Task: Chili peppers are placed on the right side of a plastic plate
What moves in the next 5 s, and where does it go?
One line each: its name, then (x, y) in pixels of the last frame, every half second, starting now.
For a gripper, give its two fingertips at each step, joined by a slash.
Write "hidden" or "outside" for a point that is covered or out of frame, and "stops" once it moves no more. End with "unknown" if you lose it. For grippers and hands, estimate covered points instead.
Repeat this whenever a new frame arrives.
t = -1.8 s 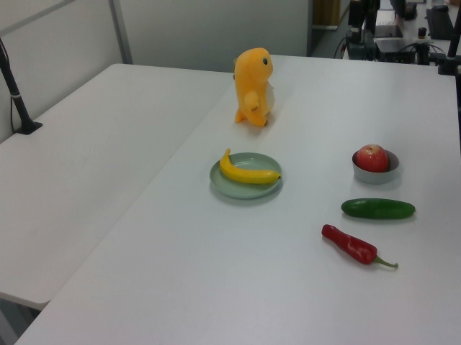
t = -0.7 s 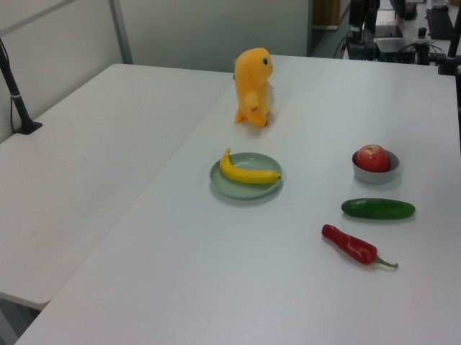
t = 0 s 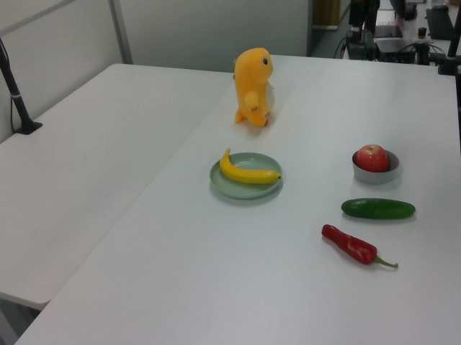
gripper: (370, 28)/(358, 39) (370, 29)/(357, 41) (365, 30)/(353, 42) (348, 44)/(334, 57) (352, 83)/(341, 100) (366, 138)/(357, 161) (366, 172)/(354, 196) (362, 200)/(348, 223) (357, 216)/(343, 238) (358, 226)/(344, 249) (354, 238)/(346, 251)

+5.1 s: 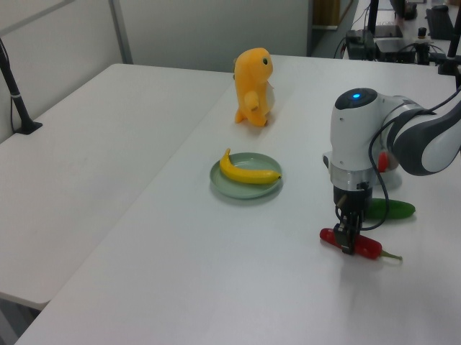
red chili pepper: (356, 244) (354, 239) (351, 201) (348, 169) (330, 122) (330, 91) (307, 94) (280, 108) (268, 123) (268, 136) (268, 139)
gripper: (354, 240)/(347, 251) (352, 239)/(345, 249) (348, 200)/(341, 210) (347, 167)/(342, 178) (329, 124)/(325, 133) (328, 88)/(325, 95) (309, 89)/(306, 95) (280, 107)/(276, 113) (268, 122)/(264, 128) (265, 127)/(260, 134) (269, 121)/(259, 135)

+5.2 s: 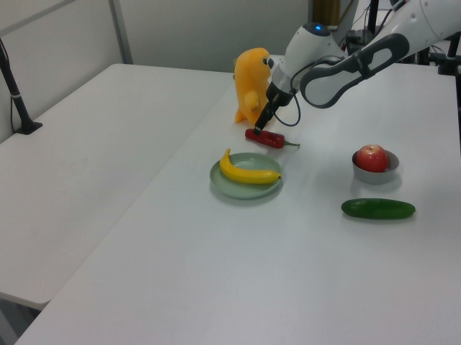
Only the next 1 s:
gripper: (268, 118)/(257, 132) (272, 94)/(261, 108) (300, 70)/(290, 84)

